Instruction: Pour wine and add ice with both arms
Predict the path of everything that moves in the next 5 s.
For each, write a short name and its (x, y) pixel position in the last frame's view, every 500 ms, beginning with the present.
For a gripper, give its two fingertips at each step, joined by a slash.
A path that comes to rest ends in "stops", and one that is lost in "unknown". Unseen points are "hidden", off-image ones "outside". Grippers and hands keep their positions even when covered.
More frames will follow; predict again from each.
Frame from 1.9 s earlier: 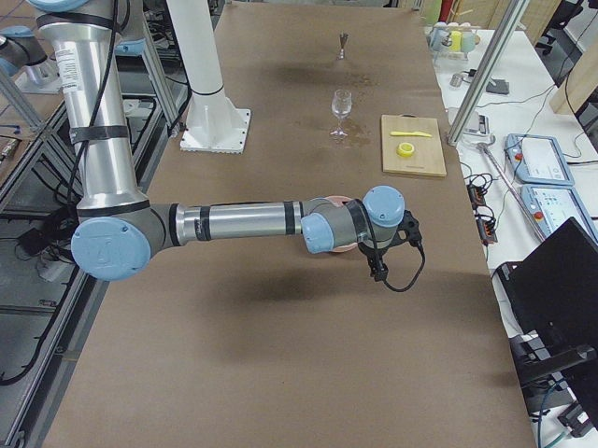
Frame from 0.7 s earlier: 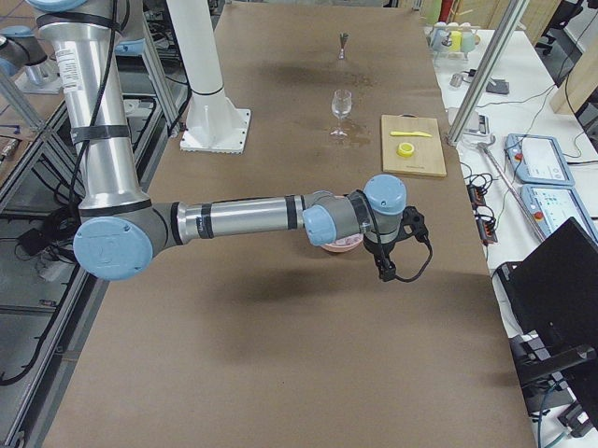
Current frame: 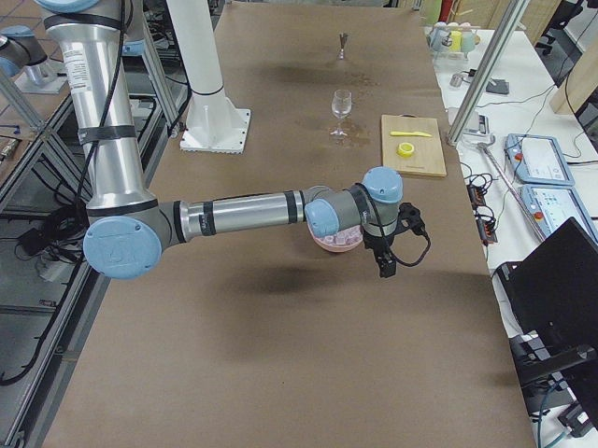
robot's left gripper: outside/(342, 2) outside outside outside outside outside outside/(342, 1) (347, 10)/(342, 16) (347, 23)/(343, 30) (347, 30)/(343, 37) (347, 35)/(342, 42)
robot's right gripper: (370, 250)/(384, 275) (368, 247)/(382, 273) (368, 243)/(383, 268) (368, 242)/(383, 267) (366, 241)/(379, 267) (368, 226)/(376, 254) (367, 220)/(376, 247) stops

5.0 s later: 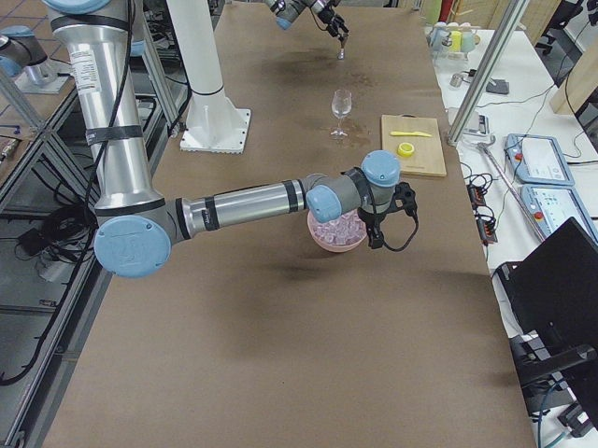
steel jigger: (343, 46) (343, 46) (343, 46) (343, 46) (345, 45) (346, 45) (347, 49) (349, 58) (350, 67) (349, 72) (346, 74)
robot's left gripper: (347, 35)/(342, 42) (348, 39)/(344, 47) (349, 43)/(344, 51) (349, 46)/(345, 53) (348, 49)/(346, 54) (348, 51)/(347, 53) (357, 52)/(355, 54) (363, 56)/(362, 58) (357, 73)/(355, 76) (356, 78)/(354, 83) (353, 80)/(351, 84)

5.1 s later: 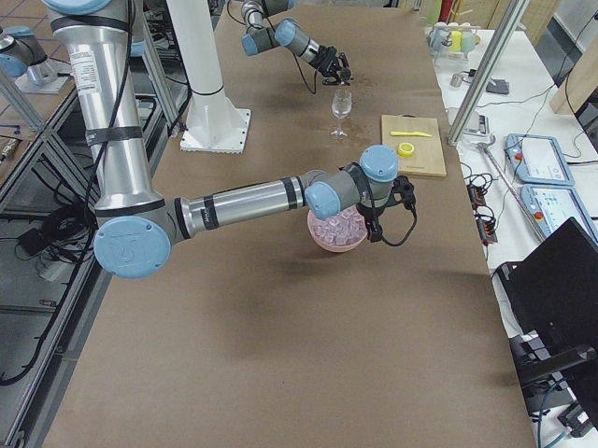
steel jigger: (346, 75) (345, 76) (344, 76) (344, 74) (346, 71) (348, 67) (350, 64) (353, 57) (358, 46) (355, 44) (350, 45)
robot's left gripper: (353, 80)/(350, 84) (352, 80)/(349, 84) (353, 78)/(350, 82) (354, 73)/(351, 77) (356, 67)/(352, 71) (356, 63)/(353, 66) (357, 65)/(354, 69) (363, 58)/(361, 63) (364, 51)/(363, 54) (359, 49)/(358, 52) (354, 49)/(353, 51)
robot's right gripper: (363, 211)/(371, 238) (363, 211)/(371, 238) (364, 208)/(371, 235) (365, 206)/(372, 233) (365, 207)/(372, 234) (365, 206)/(373, 233) (365, 206)/(373, 233) (366, 205)/(373, 232) (366, 204)/(374, 231) (365, 195)/(369, 222) (363, 191)/(367, 217)

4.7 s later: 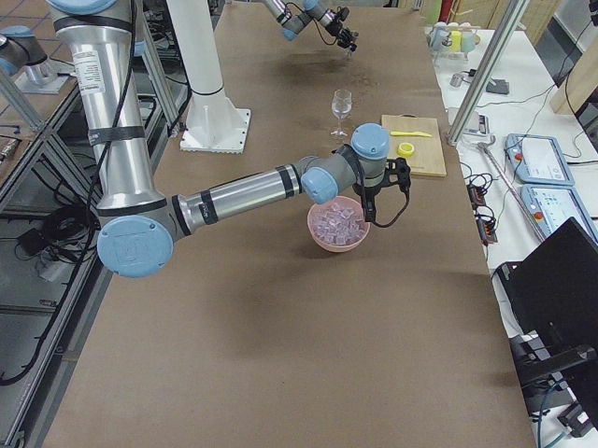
robot's left gripper: (355, 50)/(354, 52) (354, 48)/(353, 50) (354, 45)/(351, 51) (349, 38)/(344, 47) (347, 26)/(343, 32) (356, 4)/(356, 7) outside stops
robot's right gripper: (363, 191)/(368, 218) (362, 191)/(367, 218) (362, 192)/(366, 219) (362, 191)/(366, 218) (361, 189)/(366, 216) (359, 189)/(364, 214) (346, 199)/(352, 222) (336, 203)/(343, 225) (334, 207)/(340, 229) (334, 214)/(338, 231) (334, 219)/(337, 229)

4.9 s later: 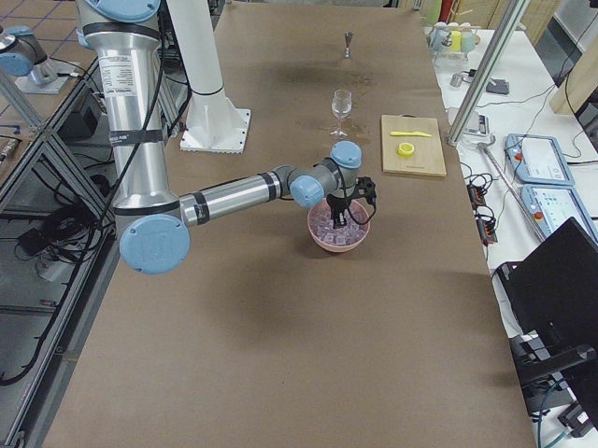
clear ice cube: (340, 227) (345, 206) (350, 172) (351, 118) (346, 90) (344, 92) (343, 94) (342, 102) (341, 109) stops
robot's left gripper: outside outside outside outside outside outside outside outside outside/(360, 1) outside/(357, 3) (355, 2)/(354, 10)
robot's right gripper: (334, 219)/(337, 230) (336, 213)/(338, 221) (351, 163)/(352, 170) (350, 108)/(350, 115) (348, 84)/(347, 90) (349, 81)/(347, 87) (351, 76)/(347, 92) (350, 94)/(347, 113) (357, 139)/(358, 161) (352, 191)/(360, 215) (351, 223)/(362, 249)

